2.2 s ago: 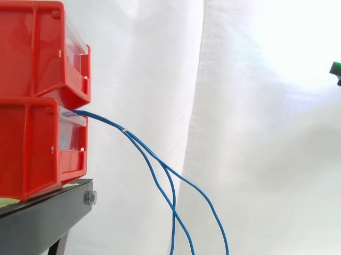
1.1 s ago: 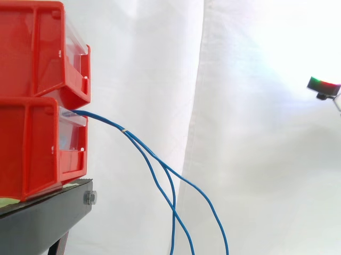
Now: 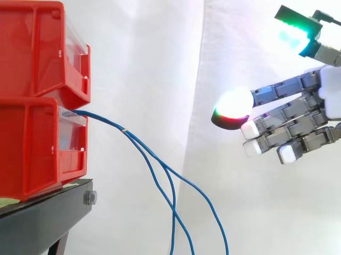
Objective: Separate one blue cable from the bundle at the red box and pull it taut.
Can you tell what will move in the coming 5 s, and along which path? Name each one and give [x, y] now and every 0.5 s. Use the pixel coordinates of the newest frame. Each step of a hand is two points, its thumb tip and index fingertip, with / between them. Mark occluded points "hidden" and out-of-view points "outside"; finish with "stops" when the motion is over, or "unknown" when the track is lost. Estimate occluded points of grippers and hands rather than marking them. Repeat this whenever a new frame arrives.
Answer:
blue cable bundle: [162, 166] [162, 166] [162, 166] [161, 166] [158, 167] [156, 167] [162, 165] [166, 164] [168, 163] [170, 161] [172, 159]
five-fingered robot hand: [279, 38]/[228, 105] [246, 69]/[195, 137] [213, 100]/[162, 169] [189, 117]/[137, 183] [178, 112]/[125, 172] [168, 107]/[113, 160] [161, 118]/[122, 151] [158, 115]/[131, 151] [156, 117]/[134, 148] [155, 122]/[135, 145] [155, 122]/[136, 141]

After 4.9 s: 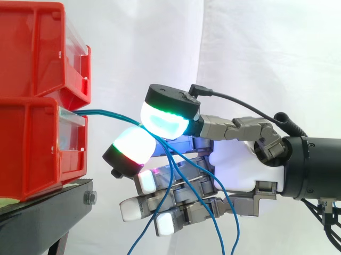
blue cable bundle: [171, 160] [177, 156] [177, 155] [180, 154] [183, 153] [184, 153] [183, 153] [184, 152] [186, 152] stops
five-fingered robot hand: [155, 125]/[135, 142] [156, 110]/[139, 138] [154, 116]/[141, 138] [154, 109]/[143, 136] [155, 102]/[145, 134] [155, 105]/[147, 133] [155, 109]/[147, 133] [158, 110]/[150, 131] [159, 111]/[152, 130] [159, 111]/[152, 131] [159, 103]/[153, 131]

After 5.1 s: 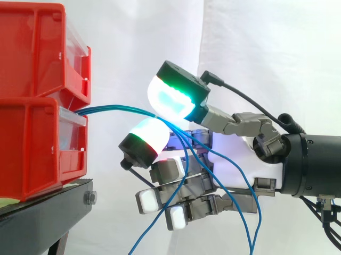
blue cable bundle: [189, 151] [188, 152] [190, 151] [191, 150] [191, 151] [191, 152] [190, 153] [191, 154] [191, 156] [191, 157] [191, 159]
five-fingered robot hand: [159, 101]/[153, 131] [156, 104]/[153, 132] [156, 103]/[155, 130] [159, 104]/[157, 128] [163, 104]/[156, 129] [162, 104]/[153, 132] [157, 109]/[152, 133] [160, 108]/[153, 134] [160, 110]/[154, 136] [160, 113]/[155, 138] [160, 116]/[156, 140]

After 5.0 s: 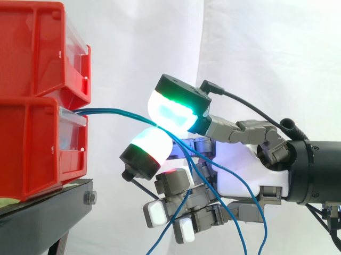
blue cable bundle: [191, 159] [193, 155] [196, 152] [198, 152] [195, 154] [191, 155] [192, 157] [195, 167] [198, 161] [200, 148] [203, 140]
five-fingered robot hand: [160, 116]/[156, 140] [162, 112]/[160, 138] [172, 120]/[164, 131] [170, 117]/[163, 130] [167, 96]/[157, 134] [163, 112]/[157, 136] [165, 115]/[160, 139] [183, 141]/[170, 160] [184, 120]/[170, 150] [175, 101]/[169, 130] [176, 95]/[169, 120]

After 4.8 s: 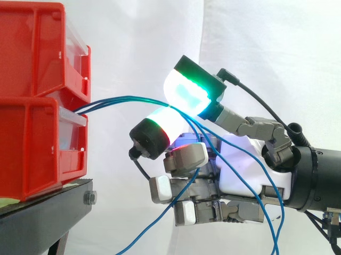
five-fingered robot hand: [175, 96]/[169, 120] [177, 93]/[169, 120] [177, 94]/[169, 120] [177, 95]/[170, 120] [173, 92]/[170, 114] [179, 81]/[168, 115] [179, 86]/[166, 116] [175, 96]/[165, 117] [175, 97]/[166, 118] [176, 94]/[167, 118] [176, 93]/[169, 116]

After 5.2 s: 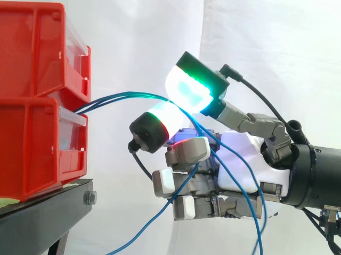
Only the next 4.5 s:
five-fingered robot hand: [176, 92]/[170, 114] [181, 93]/[172, 113] [181, 88]/[172, 112] [177, 87]/[172, 113] [180, 90]/[172, 114] [182, 90]/[171, 112] [181, 88]/[167, 111] [180, 79]/[163, 110] [182, 80]/[164, 111] [176, 95]/[165, 113]

